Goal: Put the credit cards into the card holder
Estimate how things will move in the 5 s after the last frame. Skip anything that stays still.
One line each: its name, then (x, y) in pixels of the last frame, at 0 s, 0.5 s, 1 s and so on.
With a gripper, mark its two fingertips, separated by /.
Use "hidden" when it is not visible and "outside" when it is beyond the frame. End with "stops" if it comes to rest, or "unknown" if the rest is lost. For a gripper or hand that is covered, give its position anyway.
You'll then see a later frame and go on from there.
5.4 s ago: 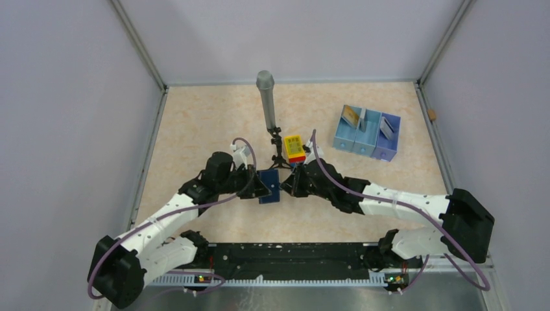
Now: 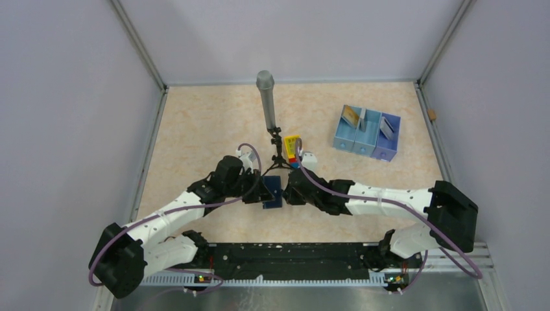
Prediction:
dark blue card holder: (272, 192) (272, 193) (272, 195) (271, 197) (270, 199) (269, 201) stops
robot's left gripper: (272, 198)/(274, 198) (272, 199)/(273, 199) (272, 201)/(273, 201) (271, 203)/(272, 203) (266, 209)/(268, 209) stops
robot's right gripper: (283, 194)/(283, 194) (283, 196)/(283, 196) (280, 194)/(280, 194) (280, 195)/(280, 195) (278, 198)/(288, 198) (277, 202)/(284, 202) (277, 200)/(283, 201) (274, 198)/(280, 199) (270, 198)/(276, 199) (270, 198)/(273, 199) (269, 199)/(271, 199)

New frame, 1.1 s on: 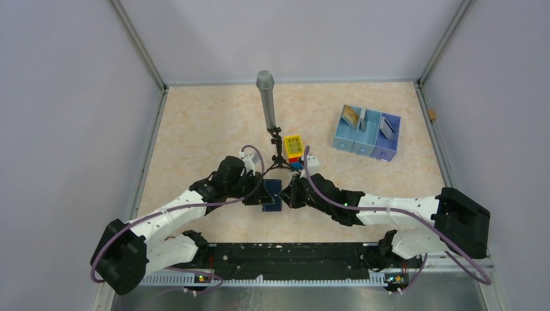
robot's right gripper: (279, 193)/(279, 193) (281, 195)/(283, 195) (277, 199)/(286, 199) (277, 201)/(284, 201) (276, 200)/(282, 201) (273, 198)/(279, 199) (270, 198)/(276, 198) (269, 198)/(272, 199) stops

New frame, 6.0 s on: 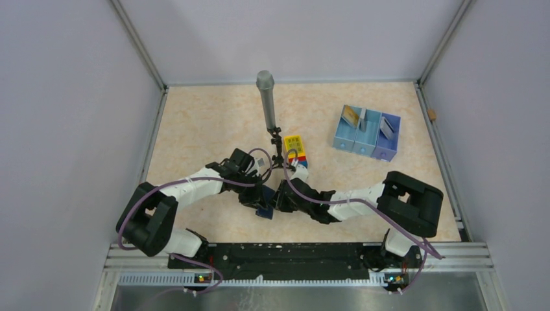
dark blue card holder: (266, 202) (267, 202) (267, 202) (266, 202) (264, 202) (263, 201) (262, 200) (263, 200) (264, 200) (264, 194) (263, 183)
robot's left gripper: (265, 209)/(266, 209) (266, 209)/(267, 208) (266, 209)/(267, 208) (265, 209)/(267, 208) (264, 208)/(265, 208) (263, 207)/(264, 207) (262, 207)/(264, 207) (262, 207)/(264, 206) (263, 207)/(265, 206) (265, 200)/(267, 200) (263, 177)/(264, 177)
robot's right gripper: (269, 201)/(271, 201) (270, 200)/(271, 201) (271, 201)/(271, 201) (271, 200)/(271, 200) (268, 199)/(268, 199) (265, 198)/(265, 198) (264, 198)/(264, 198) (264, 198)/(264, 198) (265, 198)/(267, 199) (266, 194)/(276, 196) (298, 168)/(308, 167)

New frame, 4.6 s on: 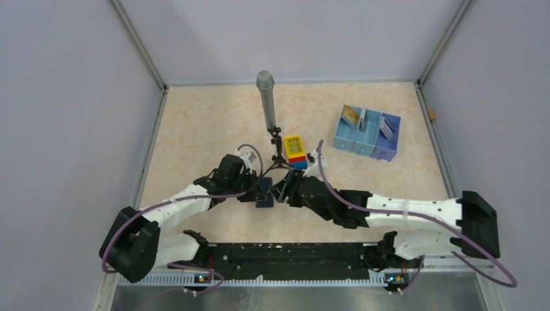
dark blue card holder: (264, 192) (263, 181) (264, 171) (263, 172) (261, 173) (260, 173) (259, 174) (257, 174) (256, 173) (254, 173) (250, 174)
robot's left gripper: (264, 198)/(265, 198) (264, 174)/(265, 174) (265, 178)/(266, 178) (264, 179)/(265, 179) (262, 180)/(263, 180) (261, 179)/(262, 180) (260, 180)/(261, 180) (258, 180)/(260, 181) (258, 180)/(259, 181) (256, 179)/(257, 179) (253, 180)/(254, 181)
robot's right gripper: (271, 187)/(283, 189) (297, 167)/(305, 166) (279, 176)/(284, 173) (272, 173)/(276, 170) (271, 172)/(275, 170) (268, 171)/(272, 170) (266, 173)/(269, 171) (264, 173)/(267, 172) (263, 173)/(266, 172) (260, 171)/(263, 170) (256, 173)/(259, 172)

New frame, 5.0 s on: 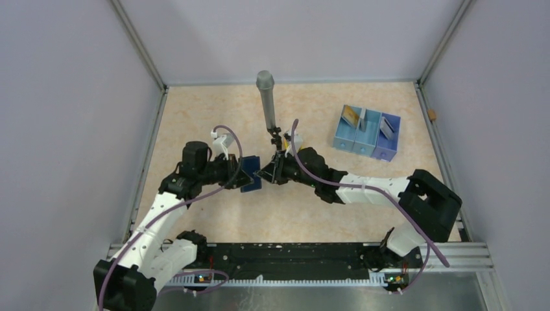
dark blue card holder: (250, 174) (247, 177) (245, 180) (251, 180) (257, 180) (261, 180) (262, 180) (261, 180) (260, 181) (260, 183) (260, 186)
robot's left gripper: (252, 181)/(254, 181) (248, 182)/(249, 183) (247, 188)/(249, 189) (247, 192)/(249, 192) (258, 187)/(259, 187) (263, 187)/(264, 187) (263, 187)/(264, 187) (263, 187)/(264, 187) (263, 187)/(264, 187) (262, 189)/(263, 189) (262, 193)/(263, 193)
robot's right gripper: (256, 173)/(259, 172) (251, 175)/(254, 175) (249, 176)/(251, 176) (249, 175)/(253, 175) (275, 169)/(285, 168) (279, 179)/(284, 177) (271, 180)/(275, 178) (268, 180)/(271, 178) (268, 180)/(271, 178) (267, 183)/(270, 181) (267, 187)/(270, 185)

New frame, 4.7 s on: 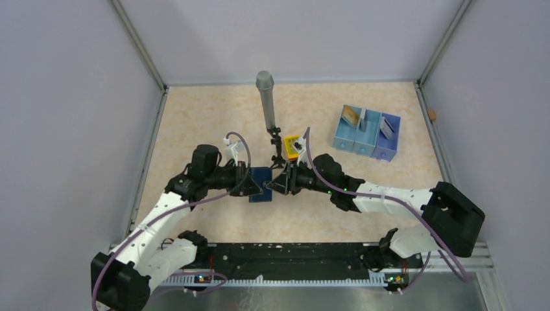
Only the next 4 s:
dark blue card holder: (260, 185) (260, 188) (260, 190) (261, 189) (261, 189) (260, 189) (260, 190) (258, 196) (256, 201)
robot's left gripper: (262, 191)/(263, 191) (261, 196)/(262, 196) (262, 197)/(263, 197) (262, 196)/(263, 197) (262, 196)/(263, 196) (262, 196)/(263, 196) (261, 197)/(262, 197) (261, 199)/(262, 199) (255, 208)/(257, 208)
robot's right gripper: (266, 185)/(270, 183) (266, 190)/(270, 188) (266, 190)/(270, 189) (267, 189)/(270, 188) (268, 187)/(271, 187) (267, 186)/(270, 186) (266, 188)/(268, 188) (268, 187)/(271, 187) (268, 196)/(272, 196)

